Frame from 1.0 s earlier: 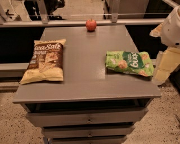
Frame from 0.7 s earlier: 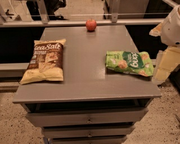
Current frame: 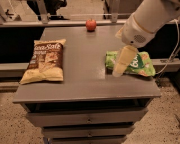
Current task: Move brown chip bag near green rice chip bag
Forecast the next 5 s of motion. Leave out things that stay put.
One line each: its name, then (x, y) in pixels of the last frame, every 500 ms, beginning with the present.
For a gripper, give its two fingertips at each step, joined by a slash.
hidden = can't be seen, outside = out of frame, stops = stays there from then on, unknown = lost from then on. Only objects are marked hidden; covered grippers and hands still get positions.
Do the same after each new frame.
brown sea salt chip bag: (46, 62) (46, 62) (46, 62) (45, 62) (45, 62) (45, 62) (44, 62) (42, 63) (47, 57) (60, 48) (71, 43)
robot gripper with yellow fingers: (116, 75)/(116, 36) (94, 70)/(99, 34) (82, 68)/(90, 35) (64, 66)/(76, 37) (50, 67)/(63, 41) (36, 67)/(50, 45) (34, 65)/(45, 50) (37, 63)/(43, 55) (47, 53)/(49, 50) (58, 41)/(60, 38) (68, 35)/(68, 32)

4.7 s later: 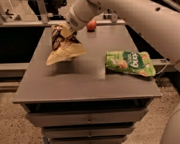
brown sea salt chip bag: (65, 45) (73, 43) (82, 40) (88, 39) (86, 42) (85, 45) (85, 47) (85, 49) (85, 51) stops
robot gripper with yellow fingers: (62, 37)/(63, 33) (71, 35)/(71, 32) (79, 33)/(79, 30) (85, 33)/(84, 30) (85, 36)/(83, 33) (84, 40)/(83, 37) (84, 42)/(83, 39) (88, 45)/(84, 37) (96, 49)/(86, 27) (104, 49)/(95, 18) (112, 39)/(116, 8)

